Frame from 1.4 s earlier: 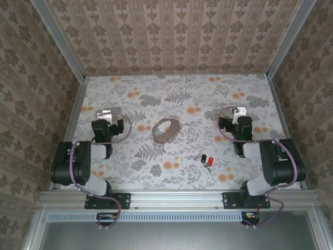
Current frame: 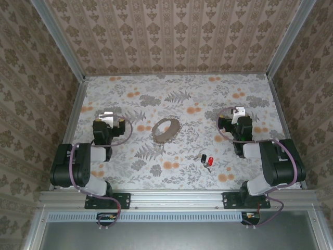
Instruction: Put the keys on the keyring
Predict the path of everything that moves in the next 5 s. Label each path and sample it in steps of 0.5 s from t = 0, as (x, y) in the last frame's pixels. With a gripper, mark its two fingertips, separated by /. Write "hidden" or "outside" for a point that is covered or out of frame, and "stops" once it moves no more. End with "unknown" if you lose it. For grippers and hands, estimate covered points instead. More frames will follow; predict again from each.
metal keyring plate with small rings: (166, 130) (166, 130) (166, 130) (166, 130) (165, 132) (170, 142) (171, 141) (171, 141) (170, 134) (168, 120) (168, 111)
robot's left gripper: (102, 120)/(120, 120) (93, 109)/(112, 105) (132, 113)/(143, 109) (150, 120)/(158, 117) (150, 123)/(159, 120) (154, 129)/(163, 127) (154, 135)/(163, 133) (160, 138)/(166, 137) (166, 133)/(166, 133) (160, 116)/(160, 116) (159, 108)/(159, 108)
robot's right gripper: (221, 116)/(239, 115) (222, 101)/(239, 106) (189, 121)/(197, 124) (170, 121)/(177, 123) (172, 127)/(178, 129) (176, 138)/(184, 140) (177, 138)/(184, 140) (176, 137)/(183, 139) (177, 135)/(184, 137) (192, 112)/(201, 113) (196, 122)/(203, 118)

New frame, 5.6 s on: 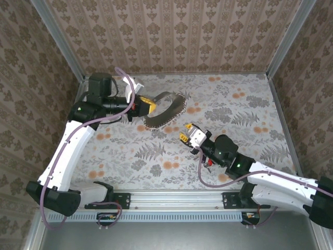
metal keyring plate with small rings: (164, 110) (163, 112) (164, 114) (165, 118) (163, 118) stops
robot's left gripper: (155, 106)/(155, 106) (154, 108)/(154, 108) (154, 109)/(154, 109) (159, 113)/(159, 113) stops
robot's right gripper: (181, 132)/(185, 126) (179, 127)/(182, 123) (179, 125)/(181, 122) (181, 127)/(184, 124) (182, 132)/(185, 128) (175, 132)/(177, 129) (173, 132)/(175, 128) (170, 131)/(173, 128) stops

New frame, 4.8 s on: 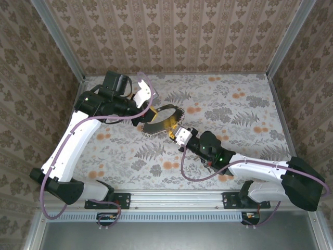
metal keyring plate with small rings: (163, 120) (163, 120) (163, 119) (163, 116) (164, 114) stops
robot's left gripper: (157, 115)/(157, 115) (157, 115)/(157, 115) (157, 114)/(157, 114) (155, 110)/(155, 110) (154, 108)/(154, 108) (155, 108)/(155, 108) stops
robot's right gripper: (170, 130)/(172, 127) (170, 128)/(172, 126) (171, 126)/(171, 126) (175, 124)/(175, 124) (175, 123)/(175, 122) (175, 123)/(175, 122) (174, 123)/(175, 121) (174, 122)/(175, 120) (175, 123)/(177, 121) (177, 122)/(178, 121) (178, 122)/(179, 121)

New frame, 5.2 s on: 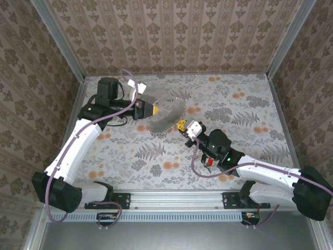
metal keyring plate with small rings: (167, 116) (167, 123) (173, 137) (170, 145) (166, 149) (168, 150) (169, 150) (169, 150) (169, 150) (170, 150) (171, 149)
robot's left gripper: (157, 109)/(158, 109) (155, 119)/(158, 119) (146, 124)/(151, 124) (150, 129)/(153, 131) (163, 138)/(164, 143) (169, 143)/(170, 147) (170, 141)/(171, 145) (169, 141)/(170, 145) (171, 141)/(171, 144) (171, 142)/(171, 142) (172, 141)/(172, 141)
robot's right gripper: (178, 123)/(179, 122) (179, 122)/(179, 122) (177, 132)/(177, 132) (172, 139)/(172, 139) (172, 145)/(172, 144) (172, 144)/(172, 144) (173, 144)/(173, 144) (173, 144)/(173, 143) (173, 144)/(173, 143) (173, 145)/(174, 143) (178, 144)/(179, 140)

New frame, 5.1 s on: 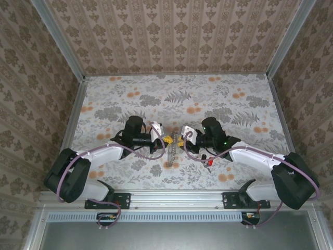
metal keyring plate with small rings: (172, 148) (174, 148) (174, 147) (175, 147) (176, 146) (177, 146) (175, 143) stops
robot's right gripper: (178, 144)/(179, 140) (175, 142)/(176, 138) (175, 141)/(176, 140) (176, 141)/(176, 140) (176, 141)/(177, 140) (177, 141)/(178, 139) (185, 140)/(186, 135) (179, 139)/(180, 135) (178, 139)/(178, 135) stops

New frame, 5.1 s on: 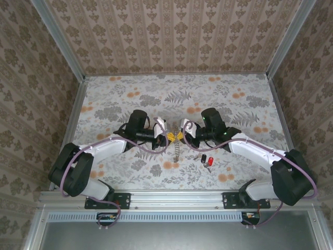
metal keyring plate with small rings: (176, 143) (176, 145) (176, 145) (175, 144) (171, 142) (168, 140) (166, 140) stops
key with black tag: (201, 157) (201, 157) (201, 157) (201, 157) (201, 157) (201, 157) (201, 157) (201, 155) (201, 152) stops
robot's left gripper: (175, 139)/(175, 140) (175, 139)/(175, 141) (176, 140)/(176, 140) (175, 140)/(175, 140) (172, 137)/(172, 137) (168, 135)/(168, 135) (166, 134)/(166, 134) stops
robot's right gripper: (177, 138)/(177, 137) (178, 138)/(178, 138) (178, 138)/(178, 138) (183, 133)/(186, 128) (201, 133)/(208, 132) (203, 154)/(210, 154) (201, 153)/(206, 153) (203, 153)/(205, 153) (203, 147)/(204, 147) (200, 147)/(204, 147) (199, 145)/(205, 145)

